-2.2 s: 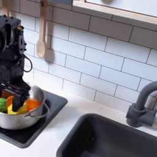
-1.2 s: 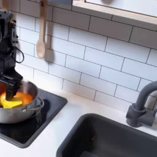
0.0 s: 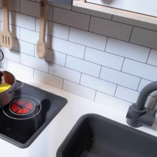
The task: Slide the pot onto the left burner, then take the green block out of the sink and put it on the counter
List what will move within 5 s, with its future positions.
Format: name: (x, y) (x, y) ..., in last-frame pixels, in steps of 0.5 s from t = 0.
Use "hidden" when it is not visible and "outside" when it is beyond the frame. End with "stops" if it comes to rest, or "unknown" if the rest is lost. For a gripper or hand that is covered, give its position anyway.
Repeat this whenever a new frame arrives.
gripper: outside outside outside outside outside (2, 75) (3, 93) (6, 110) (7, 116) stops

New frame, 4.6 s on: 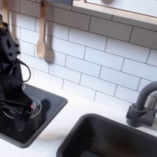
gripper: (7, 116) (7, 116) (7, 116) (7, 116) (7, 116) (3, 97) (13, 78) outside outside outside outside

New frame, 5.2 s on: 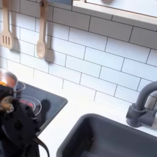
gripper: outside outside outside outside outside (79, 153) (87, 146) (90, 147) (85, 148) (85, 150) outside

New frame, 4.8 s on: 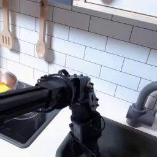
gripper: outside outside outside outside outside (112, 155) (109, 147) (97, 145) (87, 155) outside outside

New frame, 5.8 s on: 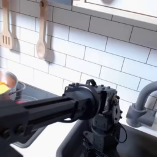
green block: hidden hidden hidden hidden (100, 154) (100, 146) (99, 138) (88, 128) (68, 118) (52, 113) (43, 118)
gripper: outside outside outside outside (100, 151) (98, 138) (96, 130) (87, 118) (66, 107) (48, 104) (40, 111)

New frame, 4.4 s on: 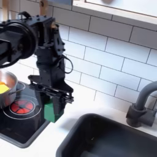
green block: (54, 111) (45, 117) (51, 125) (55, 122) (60, 120) stops
gripper: (51, 104) (40, 108) (50, 118) (59, 119) (59, 115) (55, 115) (54, 113) (57, 103) (34, 112) (6, 142) outside

